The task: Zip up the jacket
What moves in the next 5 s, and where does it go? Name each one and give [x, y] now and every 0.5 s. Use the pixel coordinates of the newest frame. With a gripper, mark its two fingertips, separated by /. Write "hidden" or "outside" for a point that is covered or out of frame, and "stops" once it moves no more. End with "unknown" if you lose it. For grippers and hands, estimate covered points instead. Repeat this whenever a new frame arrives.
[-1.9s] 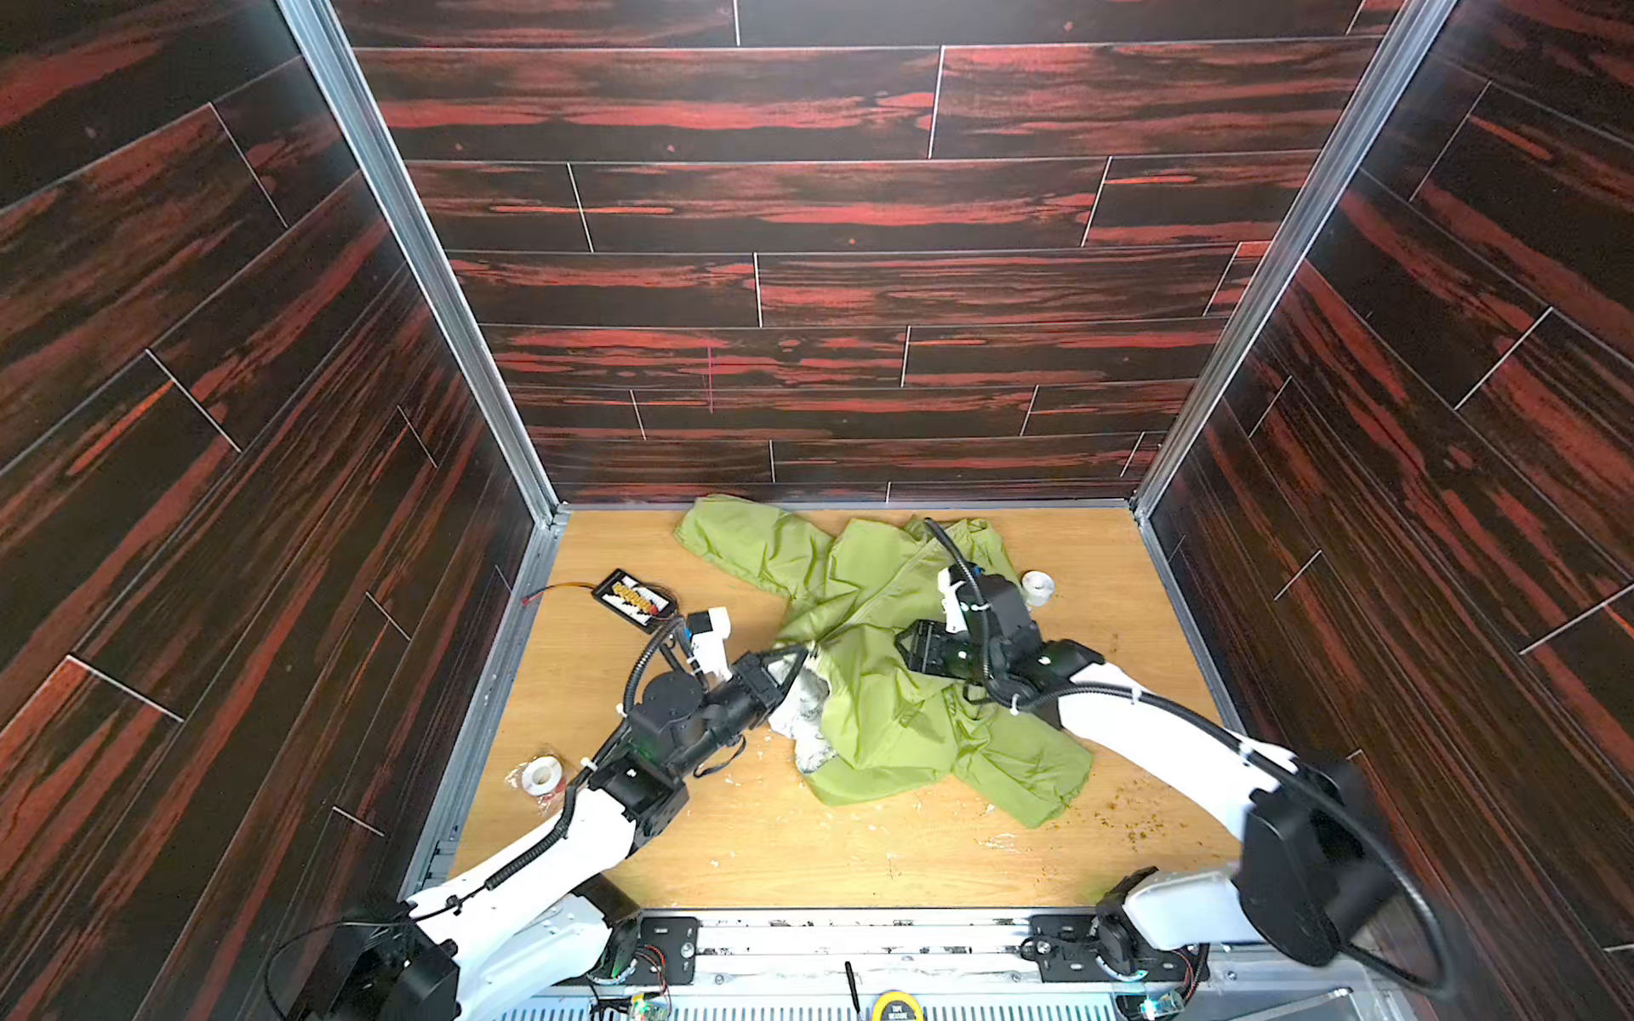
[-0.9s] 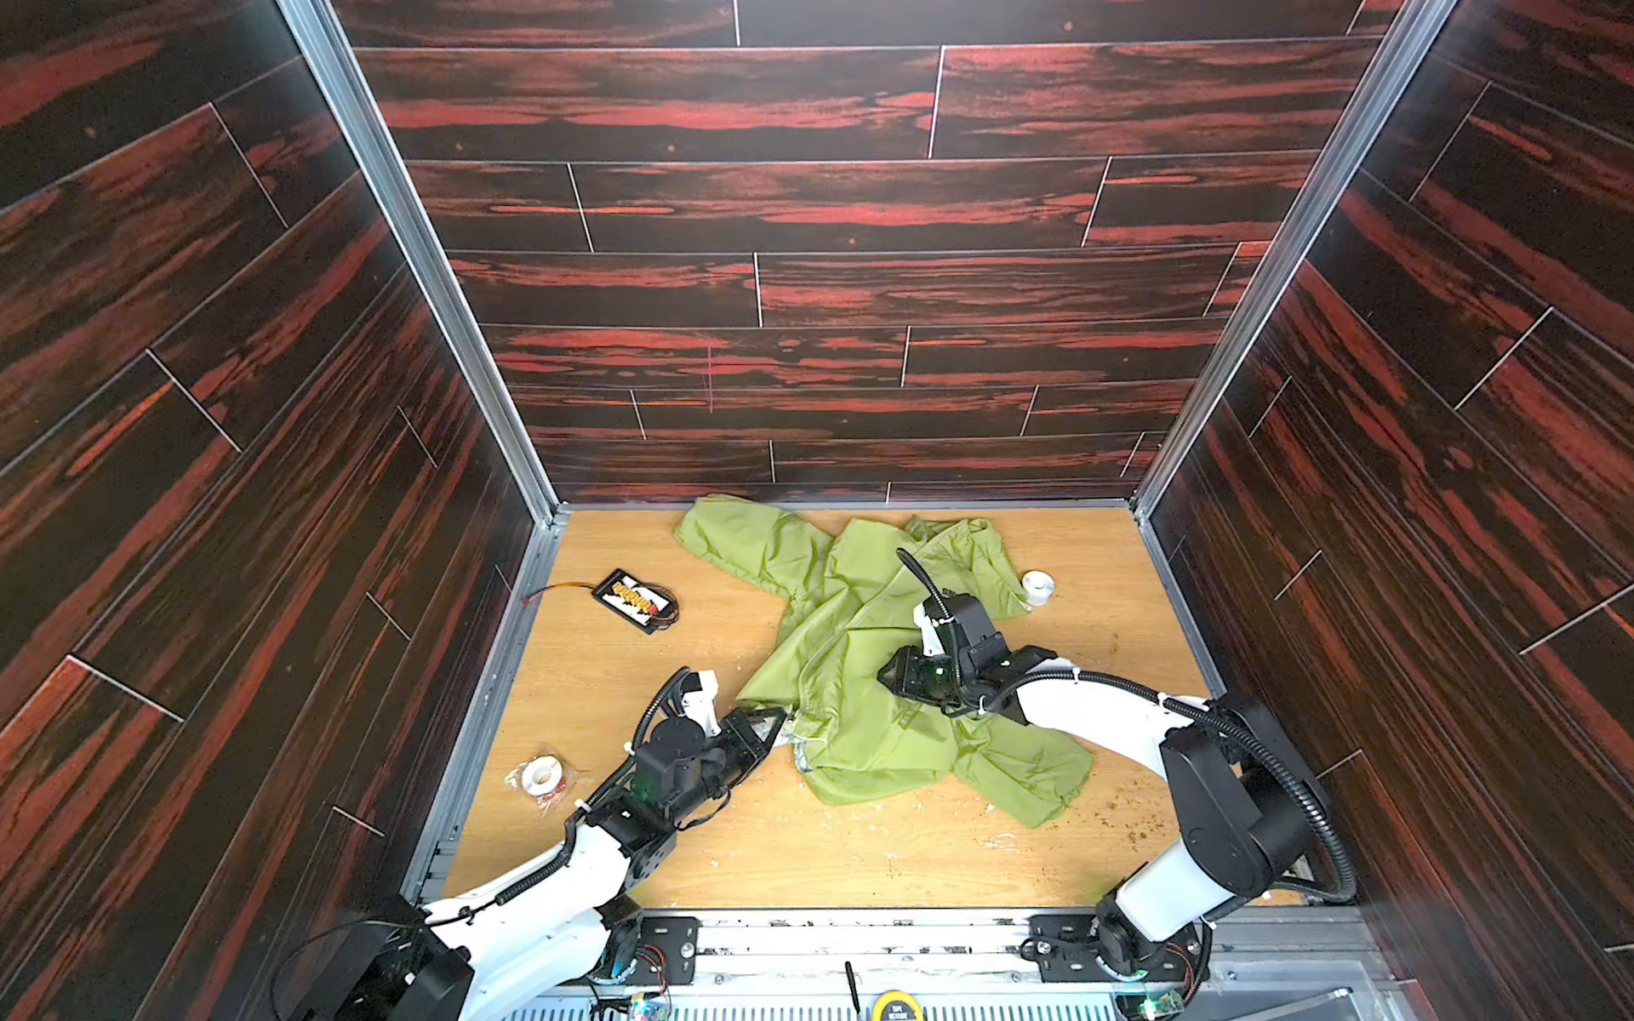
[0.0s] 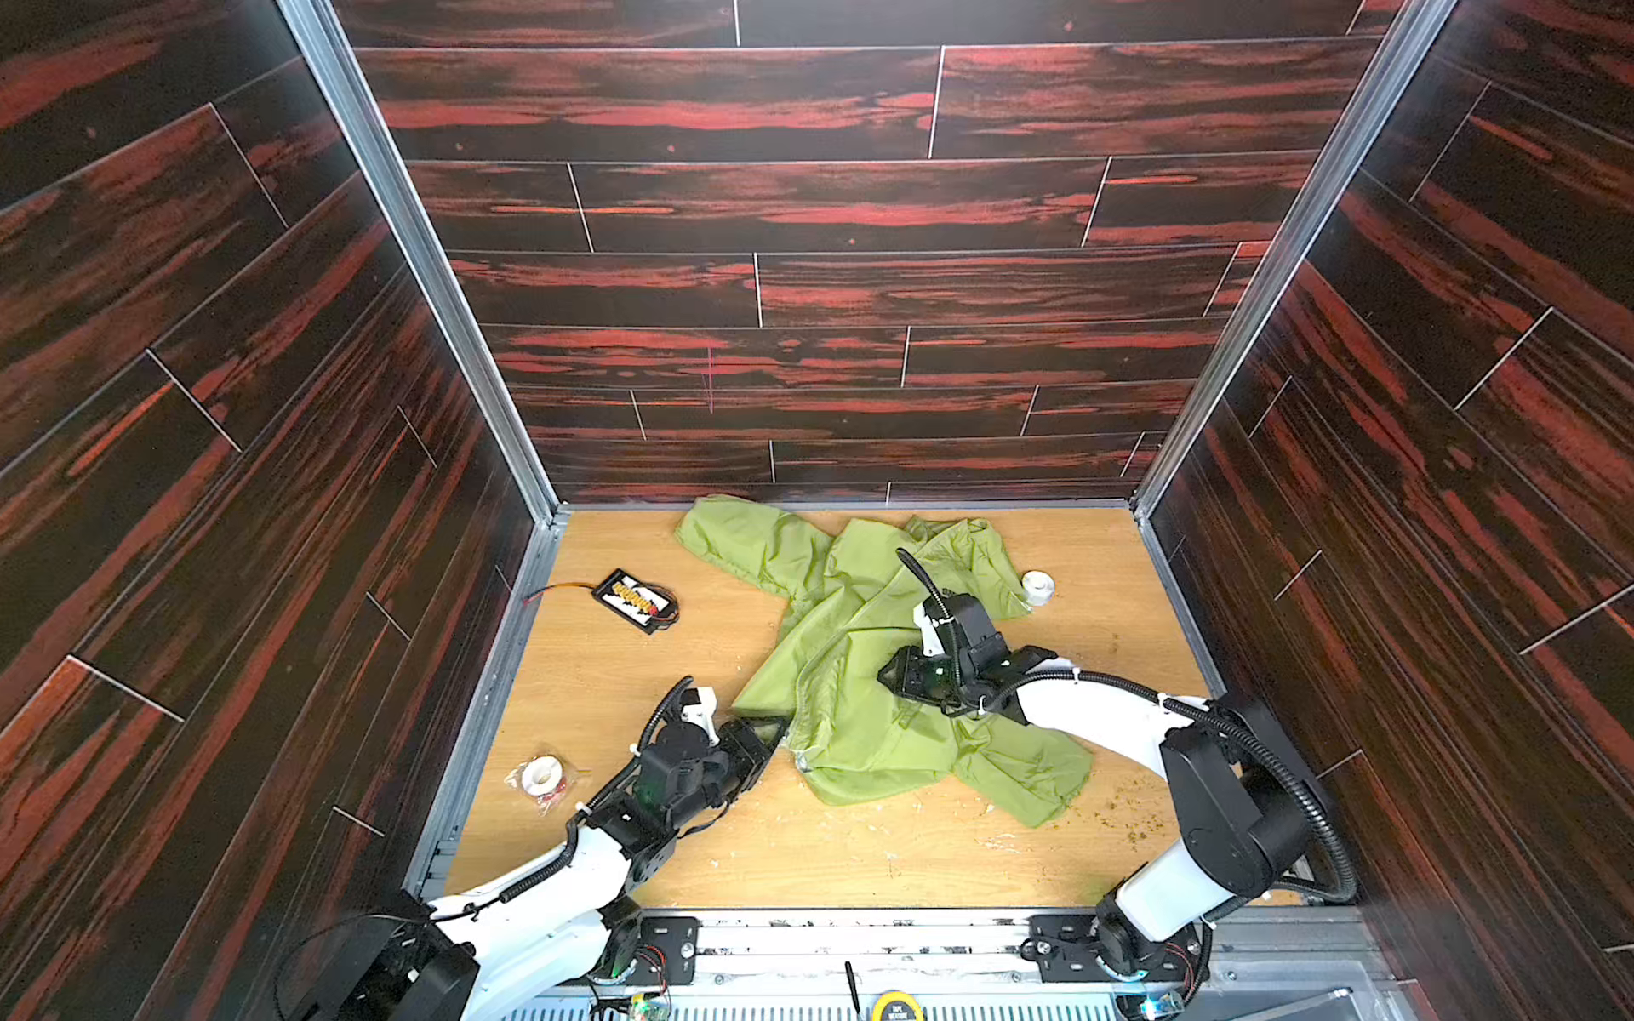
robot's left gripper: [775, 738]/[785, 721] [770, 750]/[782, 727] [775, 746]/[785, 721] [782, 744]/[791, 719] [786, 739]/[793, 717] [780, 727]/[786, 709] [775, 707]/[777, 702] [790, 709]/[793, 707] [811, 679]/[814, 678] [839, 663]/[840, 662] [842, 660]/[842, 658]
robot's right gripper: [878, 677]/[898, 682] [878, 677]/[898, 682] [879, 677]/[899, 682] [878, 676]/[898, 682] [878, 676]/[898, 681] [879, 669]/[899, 674] [883, 664]/[904, 669] [843, 634]/[856, 640] [822, 649]/[830, 656] stops

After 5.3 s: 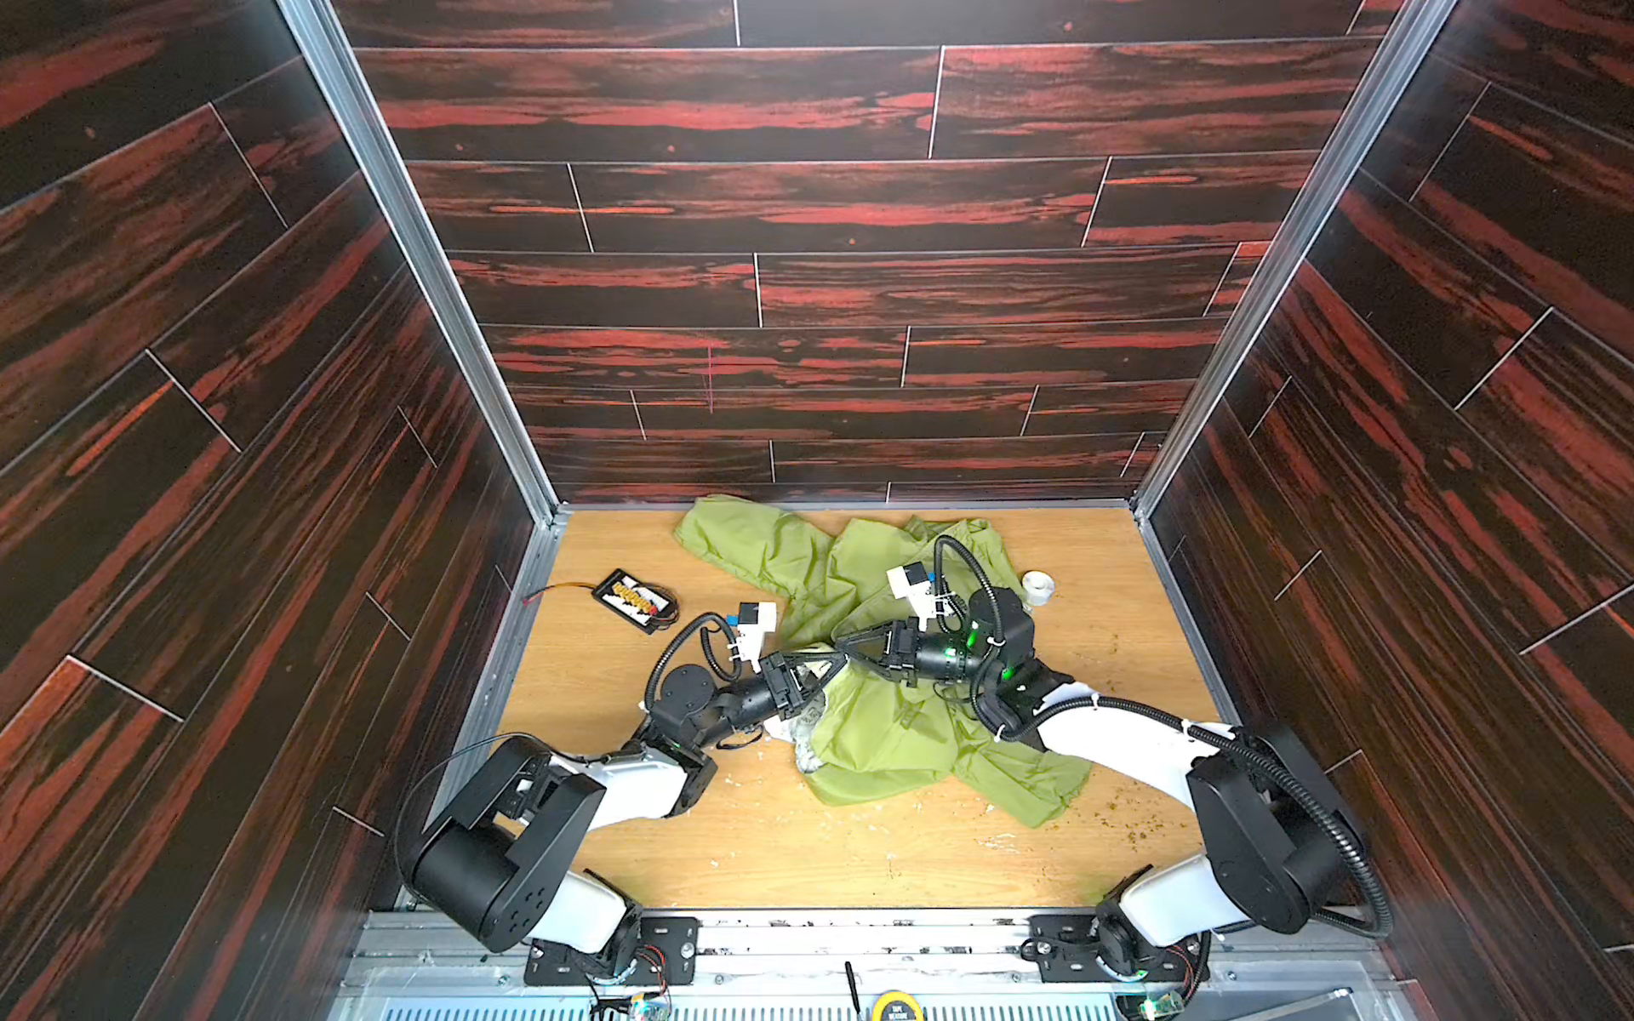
robot's left gripper: [844, 658]/[844, 658] [844, 659]/[844, 658] [844, 657]/[845, 656] [814, 700]/[815, 699] [787, 748]/[790, 745] [756, 749]/[775, 728] stops
robot's right gripper: [835, 645]/[837, 647] [841, 647]/[842, 651] [850, 642]/[854, 650] [858, 666]/[871, 673] [829, 708]/[844, 714] [823, 697]/[838, 702] stops

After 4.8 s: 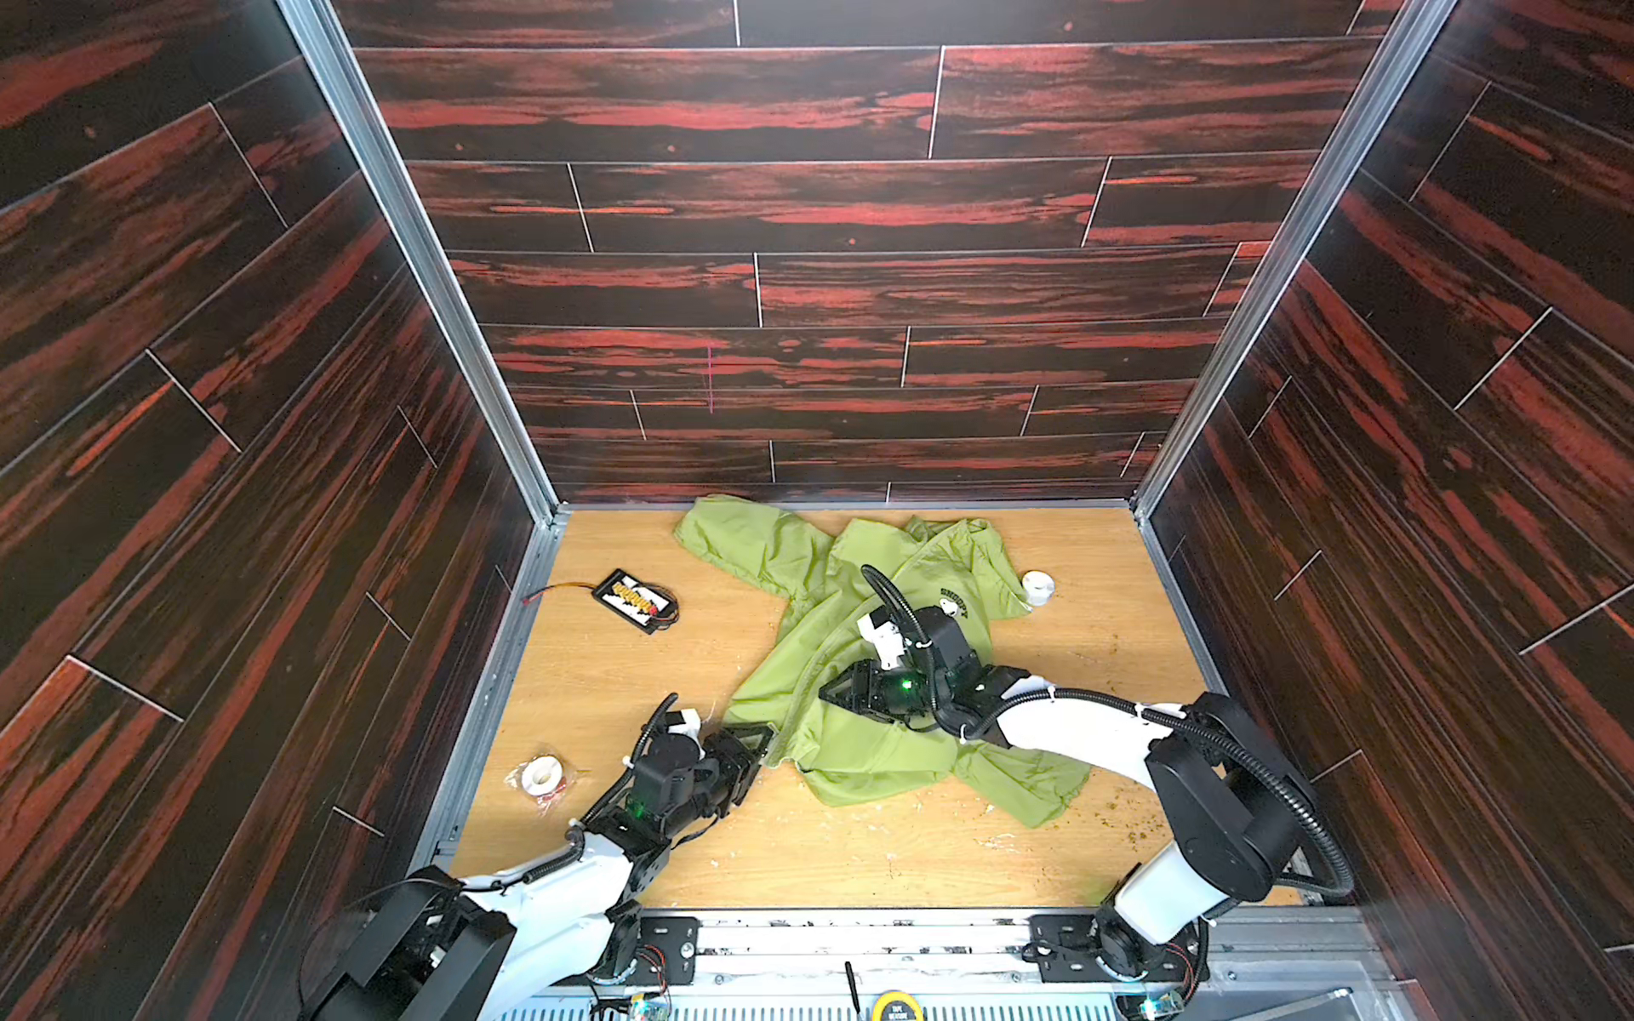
robot's left gripper: [761, 754]/[770, 732] [765, 753]/[771, 739] [768, 742]/[771, 736] [799, 690]/[801, 687] [832, 656]/[833, 653] stops
robot's right gripper: [820, 694]/[835, 700] [820, 694]/[835, 700] [821, 695]/[836, 700] [844, 637]/[853, 642] [850, 630]/[853, 635] [848, 634]/[851, 639] [846, 637]/[848, 642] [839, 641]/[841, 645] stops

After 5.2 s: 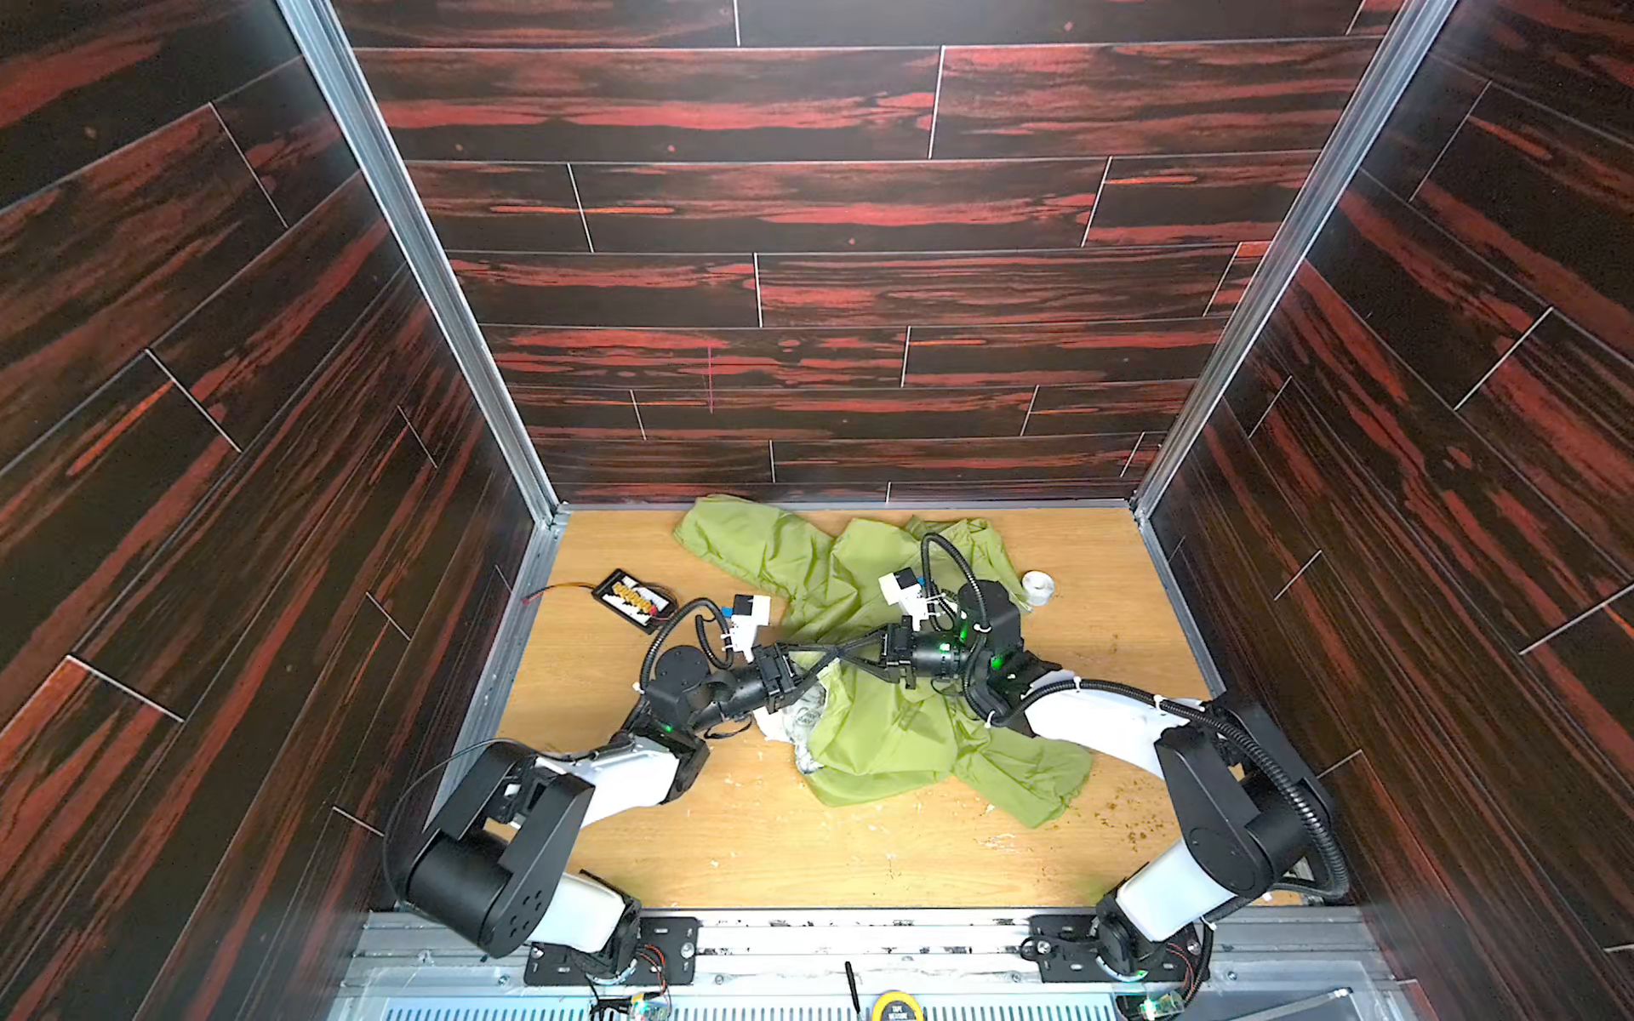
robot's left gripper: [833, 657]/[836, 649] [822, 675]/[831, 668] [831, 685]/[833, 684] [826, 694]/[826, 694] [817, 689]/[826, 684] [815, 679]/[820, 674] [816, 682]/[817, 681] [810, 690]/[811, 689] [803, 692]/[804, 692] [792, 699]/[794, 698] [769, 740]/[772, 738]
robot's right gripper: [835, 651]/[835, 652] [834, 654]/[834, 654] [833, 652]/[833, 652] [838, 655]/[838, 655] [836, 655]/[837, 655] [834, 656]/[834, 656] [834, 656]/[835, 656] [837, 661]/[837, 661] [833, 657]/[833, 657] [828, 635]/[832, 638] [895, 549]/[924, 562]

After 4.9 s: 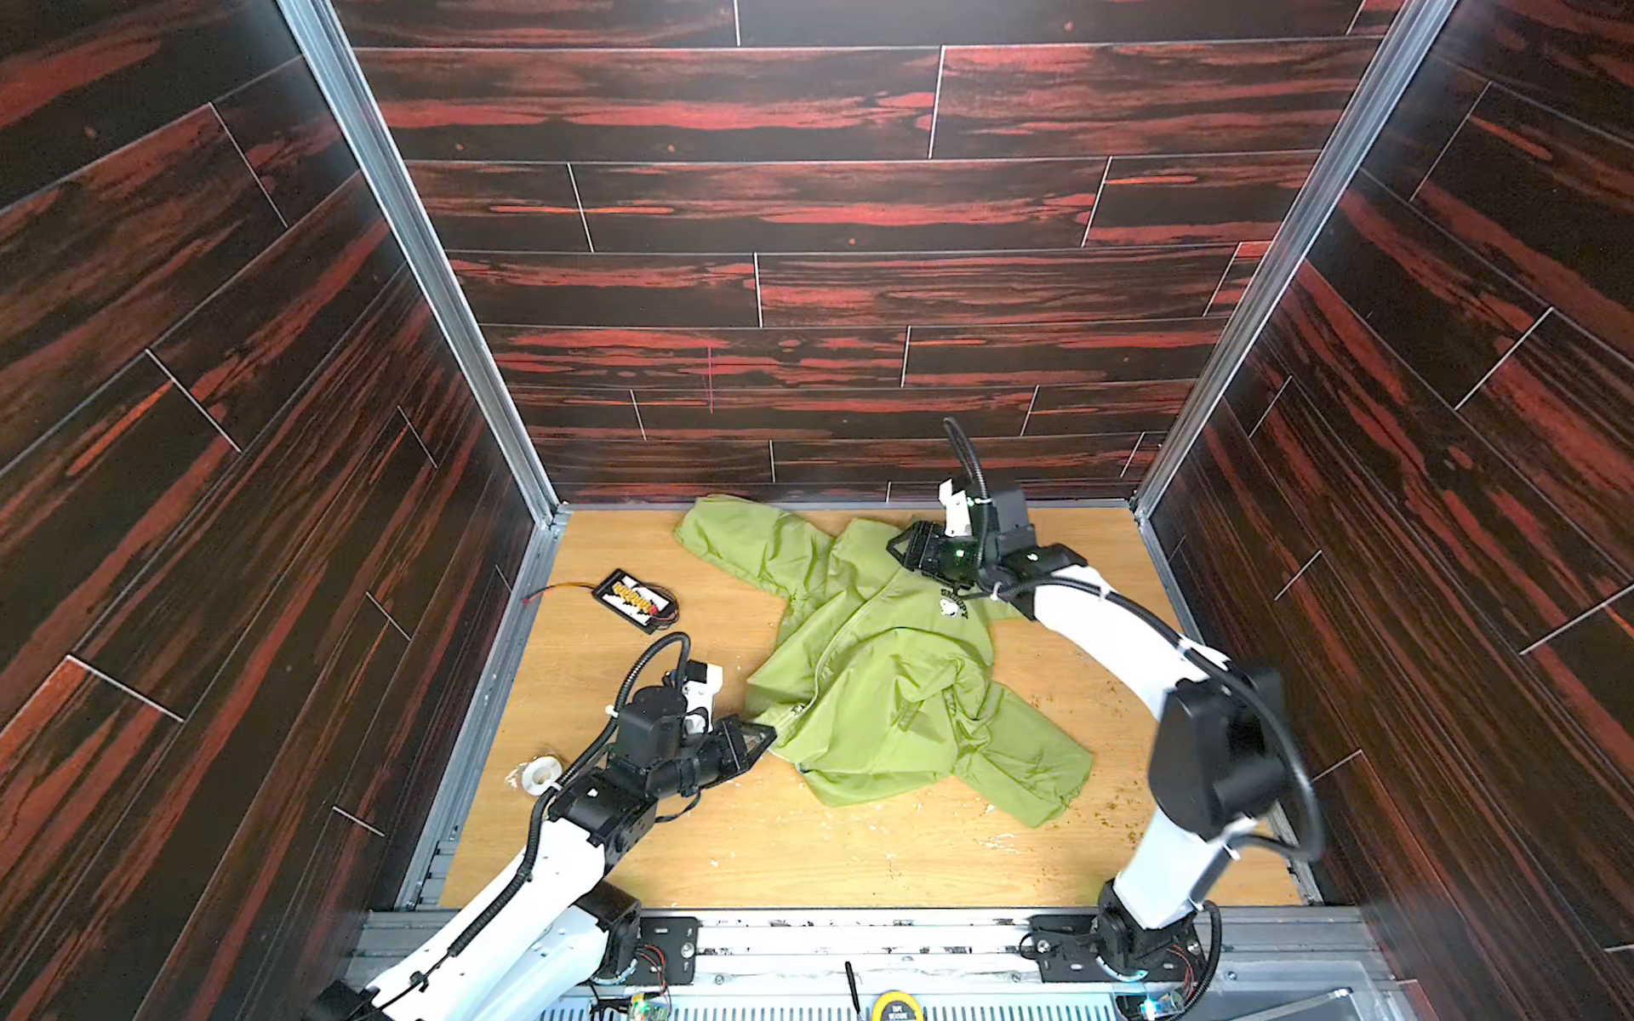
green jacket: [891, 656] [891, 656] [888, 656] [889, 652] [937, 567] [935, 608] [932, 647] [924, 676] stops
robot's left gripper: [772, 735]/[774, 734] [764, 756]/[766, 754] [768, 753]/[770, 751] [743, 736]/[746, 735] [729, 594]/[732, 593] [731, 486]/[734, 485] [752, 699]/[755, 698] [745, 738]/[747, 737] stops
robot's right gripper: [889, 546]/[915, 558] [917, 539]/[959, 554] [908, 550]/[946, 563] [911, 550]/[912, 551] [1032, 402]/[1033, 403] [1082, 434]/[1083, 436] [1056, 690]/[1059, 693] [1092, 658]/[1127, 693] [1114, 683]/[1168, 733] [1115, 682]/[1162, 724] [1068, 701]/[1099, 722]

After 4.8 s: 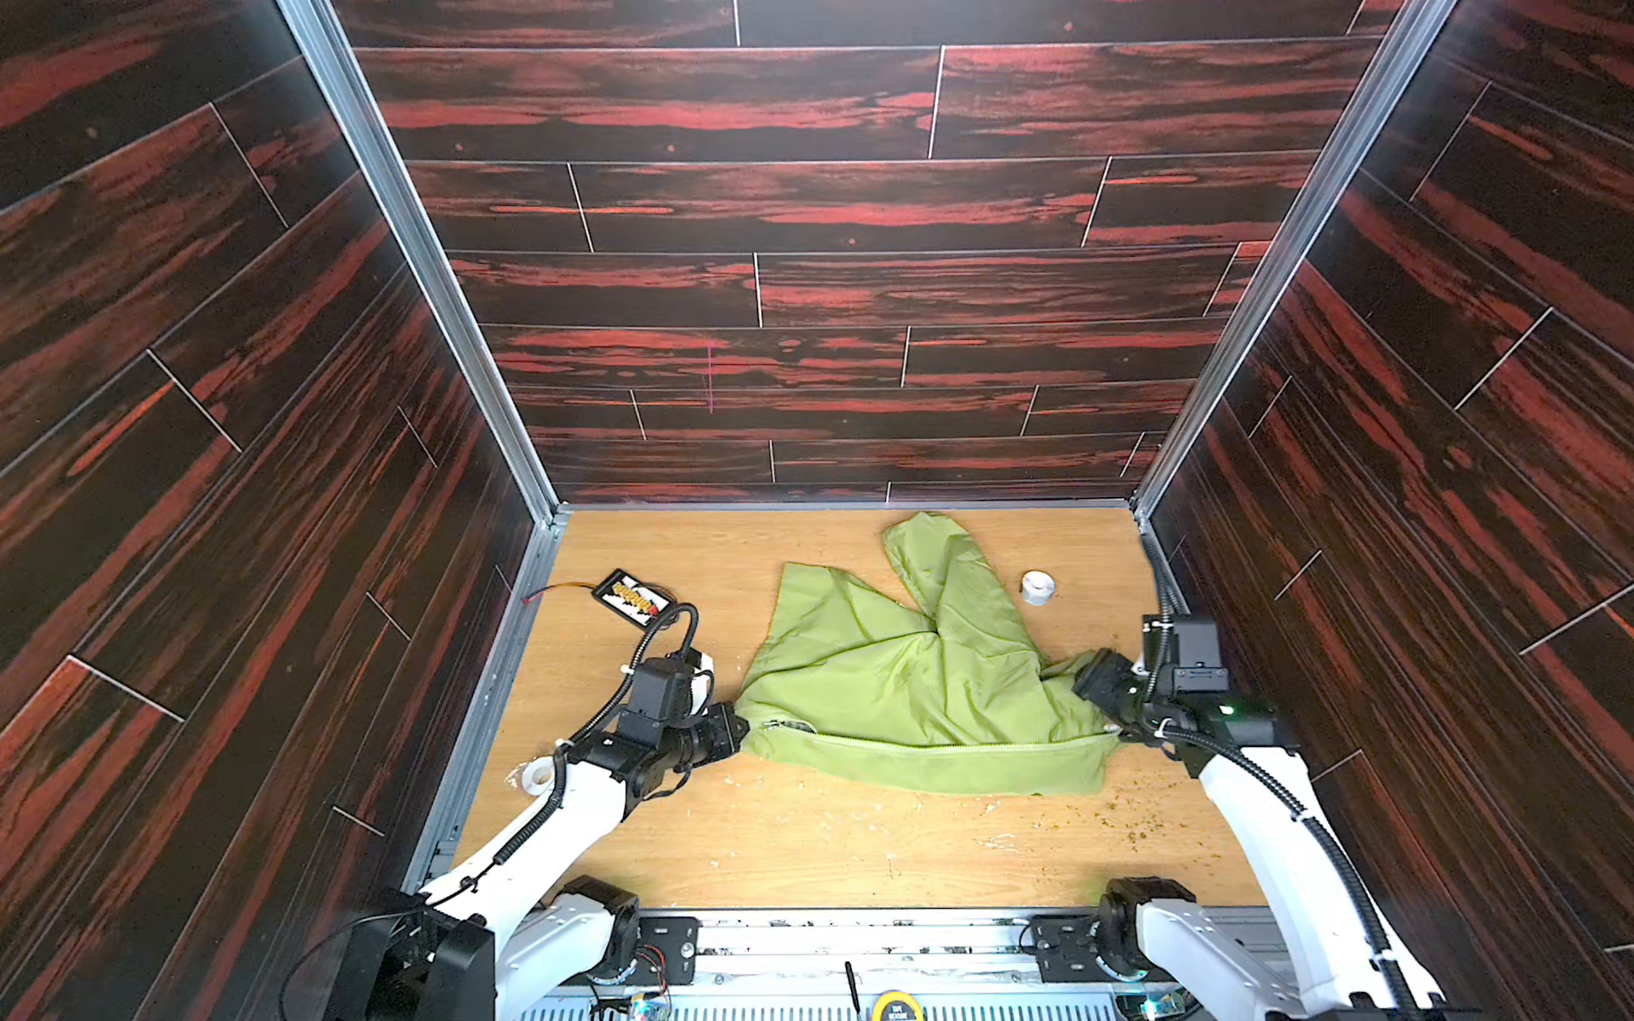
robot's right gripper: [1078, 675]/[1117, 703] [1078, 702]/[1084, 706] [1115, 592]/[1116, 592] [1103, 609]/[1139, 634] [937, 596]/[963, 604] [794, 712]/[814, 719] [777, 722]/[795, 730] [780, 713]/[793, 720] [793, 722]/[798, 724] [804, 723]/[804, 723] [827, 711]/[828, 711]

